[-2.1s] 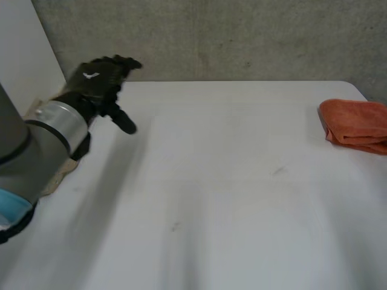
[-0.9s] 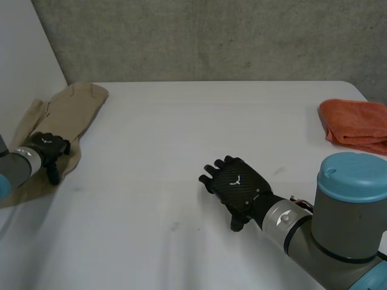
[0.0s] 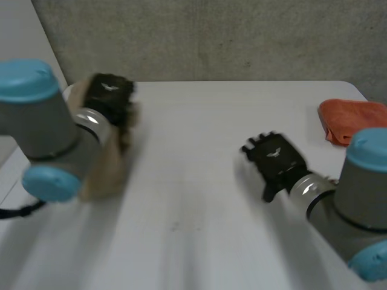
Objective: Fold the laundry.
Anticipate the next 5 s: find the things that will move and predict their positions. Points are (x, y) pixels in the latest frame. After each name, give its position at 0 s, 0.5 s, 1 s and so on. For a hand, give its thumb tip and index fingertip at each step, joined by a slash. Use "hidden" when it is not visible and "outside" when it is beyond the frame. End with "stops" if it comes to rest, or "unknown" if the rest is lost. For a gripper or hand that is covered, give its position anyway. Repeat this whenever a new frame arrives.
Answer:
khaki shorts: (100, 139) (197, 221) (197, 221) (143, 182) (183, 179) (203, 178) (200, 176) (194, 156) (212, 100) (200, 69) (202, 137)
left robot hand: (123, 134)/(131, 103) (167, 170)/(188, 113) (127, 178)/(143, 132) (99, 109)/(102, 91) (154, 138)/(172, 91) (136, 159)/(155, 107) (122, 177)/(137, 145) (109, 130)/(116, 112) (76, 61)/(79, 35) (98, 67)/(104, 47) (120, 166)/(131, 144)
right robot hand: (267, 199)/(243, 149) (301, 178)/(285, 128) (270, 201)/(244, 150) (275, 199)/(250, 149) (300, 179)/(280, 127) (306, 191)/(283, 138) (275, 229)/(253, 180) (286, 152)/(272, 126) (323, 52)/(313, 26) (297, 52)/(288, 30) (278, 162)/(263, 145)

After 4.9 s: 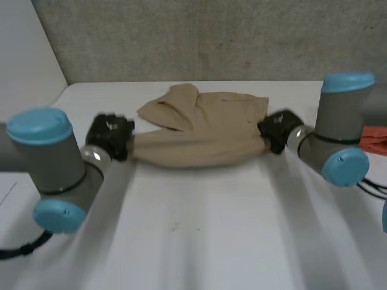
khaki shorts: (203, 128) (201, 173) (198, 200) (196, 199) (193, 199) (191, 197) (192, 194) (195, 204) (211, 195) (218, 187) (222, 180)
left robot hand: (123, 157)/(131, 140) (109, 199)/(130, 159) (104, 214)/(130, 167) (115, 187)/(131, 157) (123, 169)/(134, 147) (105, 164)/(119, 120) (108, 267)/(129, 219) (100, 279)/(126, 238) (124, 186)/(145, 152) (140, 158)/(158, 116) (153, 152)/(167, 98)
right robot hand: (274, 149)/(262, 133) (293, 215)/(269, 191) (303, 253)/(273, 224) (301, 248)/(272, 219) (299, 244)/(271, 214) (287, 218)/(269, 193) (285, 207)/(272, 182) (306, 234)/(285, 210) (317, 210)/(298, 184) (316, 209)/(298, 173) (314, 217)/(295, 170)

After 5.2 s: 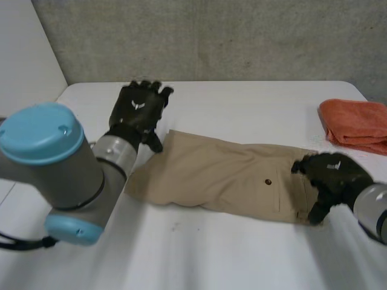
khaki shorts: (224, 178) (229, 177) (228, 181) (219, 191) (222, 194) (223, 195) (223, 195) (222, 195) (221, 195) (221, 195) (219, 191)
left robot hand: (158, 149)/(171, 91) (155, 177)/(169, 119) (150, 176)/(162, 118) (141, 169)/(151, 109) (187, 159)/(199, 97) (196, 214)/(204, 167) (192, 186)/(206, 129) (192, 181)/(210, 119) (193, 181)/(215, 117) (193, 182)/(219, 114) (192, 184)/(218, 115)
right robot hand: (313, 221)/(294, 169) (317, 215)/(306, 185) (276, 216)/(259, 194) (197, 231)/(166, 209) (246, 172)/(225, 115) (252, 206)/(233, 163) (259, 186)/(239, 135) (256, 195)/(234, 144) (250, 212)/(226, 161) (244, 229)/(218, 178) (239, 216)/(218, 179)

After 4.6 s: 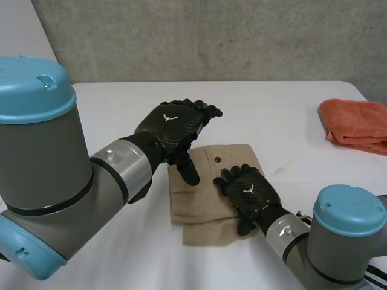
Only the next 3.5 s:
khaki shorts: (221, 195) (219, 190) (228, 181) (266, 154) (317, 113) (356, 95) (361, 110) (360, 113)
left robot hand: (193, 182)/(220, 114) (191, 184)/(218, 115) (190, 182)/(216, 114) (186, 178)/(211, 111) (186, 174)/(211, 107) stops
right robot hand: (242, 232)/(216, 182) (239, 214)/(219, 179) (246, 199)/(229, 172) (287, 165)/(270, 142) (339, 116)/(327, 93) (375, 102)/(370, 79) (379, 129)/(379, 104) outside

